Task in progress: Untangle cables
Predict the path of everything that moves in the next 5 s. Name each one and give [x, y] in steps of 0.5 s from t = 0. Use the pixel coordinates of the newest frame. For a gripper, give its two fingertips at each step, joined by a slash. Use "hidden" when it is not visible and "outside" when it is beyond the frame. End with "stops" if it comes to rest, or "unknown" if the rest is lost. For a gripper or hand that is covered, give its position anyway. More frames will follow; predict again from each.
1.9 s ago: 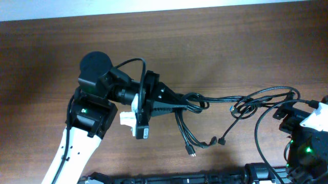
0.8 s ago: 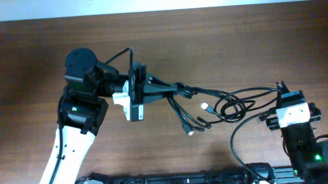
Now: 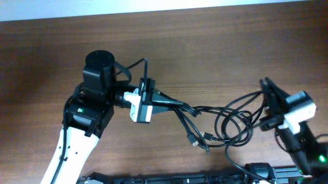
tangled black cable bundle: [222, 121] [209, 122] [202, 108] [198, 105] [200, 113] [210, 122] [225, 114] [232, 107] [229, 105] stops
robot's left gripper: [181, 106]/[181, 106] [183, 98]/[182, 98] [172, 78]/[172, 79] [167, 86]/[167, 87] [172, 92]/[172, 93] [182, 102]/[182, 102] [191, 111]/[189, 116] [196, 86]/[188, 126] [196, 90]/[188, 130] [212, 93]/[204, 132] [222, 86]/[221, 120]
robot's right gripper: [260, 80]/[261, 79] [226, 108]/[252, 96] [222, 113]/[246, 98] [223, 112]/[248, 94] [220, 116]/[243, 95] [220, 114]/[241, 95] [257, 79]/[257, 79] [257, 82]/[258, 82] [248, 79]/[249, 79] [246, 79]/[246, 79] [245, 79]/[245, 79]

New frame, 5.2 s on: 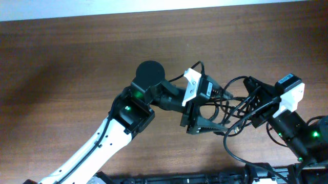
tangled black cable bundle: [232, 105] [234, 105] [233, 105] [234, 107] [234, 107] [230, 104] [225, 95] [221, 90] [201, 80] [201, 82] [217, 91]
robot's left gripper: [231, 98]/[226, 129] [239, 107]/[231, 140] [240, 99]/[236, 131] [243, 112]/[242, 120] [244, 115]/[244, 118] [237, 108]/[237, 108] [220, 96]/[220, 96] [219, 93]/[219, 93] [196, 80]/[196, 80] [197, 78]/[197, 78] [211, 92]/[211, 92]
robot's right gripper: [247, 78]/[247, 78] [249, 74]/[250, 74] [244, 76]/[244, 76] [243, 77]/[243, 77] [242, 78]/[242, 78] [245, 77]/[245, 77] [252, 72]/[252, 72] [256, 64]/[256, 64] [274, 60]/[292, 53] [242, 85]/[266, 78] [225, 95]/[244, 82]

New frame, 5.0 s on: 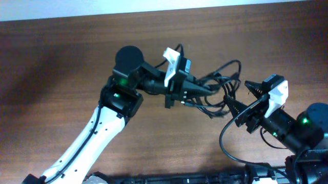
tangled black cable bundle: [217, 91] [218, 104] [214, 104] [206, 89] [207, 81] [206, 83] [206, 87] [207, 88] [209, 84] [212, 79] [226, 72]
robot's left gripper: [211, 92]/[211, 92] [207, 111]/[207, 111] [202, 105]/[202, 105] [202, 82]/[202, 82] [203, 70]/[203, 70] [201, 84]/[201, 84] [200, 85]/[200, 85] [200, 85]/[200, 85] [200, 84]/[200, 84] [196, 94]/[196, 94] [183, 62]/[185, 68]
robot's right gripper: [225, 95]/[244, 82] [235, 82]/[253, 73] [260, 76]/[283, 75] [243, 94]/[268, 91] [233, 85]/[253, 96] [211, 71]/[221, 86] [207, 67]/[215, 82] [208, 76]/[209, 79] [208, 78]/[208, 78] [226, 52]/[226, 52] [251, 43]/[251, 43]

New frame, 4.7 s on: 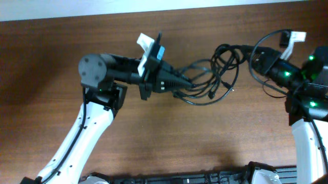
tangled black cable bundle: [213, 77] [235, 69] [227, 69] [229, 72] [227, 78] [228, 78] [228, 77] [226, 78] [222, 79] [220, 77] [196, 74]
robot's left gripper: [191, 85]/[191, 85] [180, 58]/[186, 67] [188, 62]/[195, 72] [211, 70]/[222, 81] [215, 65]/[228, 72] [218, 71]/[232, 76] [215, 63]/[230, 66] [216, 61]/[228, 61] [218, 61]/[226, 61] [222, 61]/[222, 61] [194, 62]/[194, 62]
robot's right gripper: [242, 48]/[242, 48] [251, 41]/[251, 41] [247, 44]/[247, 44] [246, 47]/[246, 47] [245, 47]/[245, 47] [246, 46]/[246, 46] [247, 45]/[247, 45] [244, 46]/[244, 46] [235, 48]/[235, 48] [235, 49]/[235, 49] [234, 54]/[233, 48]

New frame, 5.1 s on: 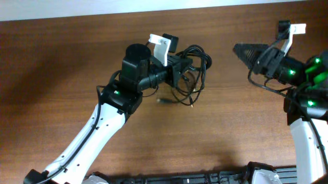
tangled black cable bundle: [190, 74] [188, 78] [193, 84] [194, 88] [195, 83] [185, 71] [191, 86] [193, 89] [191, 81] [192, 81] [196, 88]
robot's left gripper: [191, 61]/[191, 61] [190, 63]/[190, 63] [198, 71]/[198, 71] [200, 73]/[200, 73] [189, 63]/[189, 63] [177, 57]/[177, 57] [191, 74]/[191, 74] [189, 72]/[189, 72] [182, 65]/[182, 65] [178, 65]/[178, 65] [190, 77]/[190, 77]
robot's right gripper: [234, 47]/[235, 46] [219, 65]/[234, 57] [209, 85]/[222, 69] [215, 78]/[215, 77] [220, 73]/[220, 73] [214, 79]/[230, 68] [209, 84]/[217, 73] [210, 81]/[211, 81] [221, 72]/[221, 72] [211, 81]/[226, 72] [211, 82]/[211, 82]

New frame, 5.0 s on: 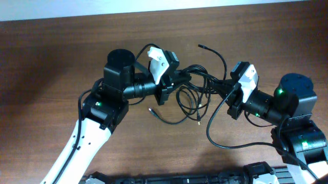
tangled black cable bundle: [196, 88] [192, 85] [192, 84] [198, 84] [198, 86] [199, 86] [199, 87] [198, 88] [198, 88] [198, 86] [188, 74]
robot's left gripper: [190, 77]/[190, 77] [181, 67]/[181, 67] [167, 63]/[167, 63] [189, 70]/[189, 70] [191, 75]/[191, 75] [189, 75]/[189, 75] [191, 77]/[191, 77] [189, 78]/[189, 78] [185, 74]/[185, 74] [184, 72]/[184, 72] [178, 65]/[178, 65]
robot's right gripper: [211, 82]/[211, 82] [216, 77]/[216, 77] [219, 75]/[234, 71] [207, 89]/[221, 74] [211, 82]/[211, 81] [208, 85]/[214, 78] [209, 82]/[212, 78] [211, 80]/[211, 80] [214, 76]/[214, 76] [228, 73]/[229, 73] [231, 74]/[231, 74]

